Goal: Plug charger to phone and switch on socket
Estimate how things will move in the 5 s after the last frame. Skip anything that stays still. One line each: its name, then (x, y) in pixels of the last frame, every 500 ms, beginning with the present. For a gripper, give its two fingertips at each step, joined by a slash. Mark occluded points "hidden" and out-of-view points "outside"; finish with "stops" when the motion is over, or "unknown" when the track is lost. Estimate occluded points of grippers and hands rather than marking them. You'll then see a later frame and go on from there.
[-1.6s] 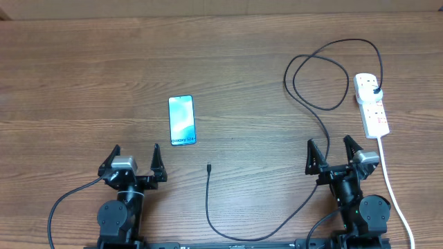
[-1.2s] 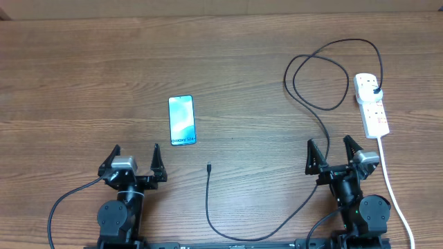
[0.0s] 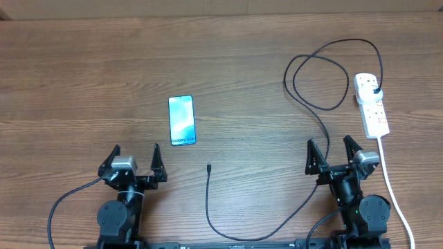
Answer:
robot's left gripper: (120, 146)/(157, 146) (120, 146)/(157, 146) (120, 146)/(157, 146) (127, 152)/(164, 156) (117, 146)/(159, 153) (127, 135)/(167, 132) (151, 135)/(162, 133) (163, 135)/(163, 135) (160, 136)/(195, 131) (152, 122)/(187, 115) (152, 106)/(187, 99)

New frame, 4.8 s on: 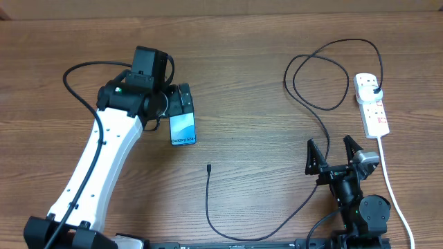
smartphone with blue screen: (182, 120) (182, 120) (182, 120) (182, 123) (182, 130) (181, 138) (179, 146) stops
robot's left gripper: (152, 109)/(187, 101) (156, 109)/(188, 103) (163, 114)/(194, 109) (170, 121)/(196, 117) (169, 140)/(193, 137) (164, 148)/(195, 144) (164, 147)/(195, 143) (164, 146)/(195, 142) (164, 144)/(195, 141) (164, 143)/(195, 140) (165, 140)/(193, 137)

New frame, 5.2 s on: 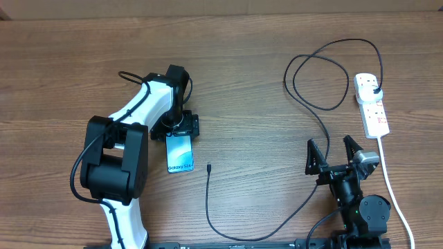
robot's left gripper: (165, 140)/(193, 137) (164, 140)/(195, 138) (165, 142)/(195, 140) (164, 145)/(195, 142) (164, 145)/(194, 142) (161, 148)/(192, 144) (161, 148)/(192, 144) (163, 148)/(190, 144) stops

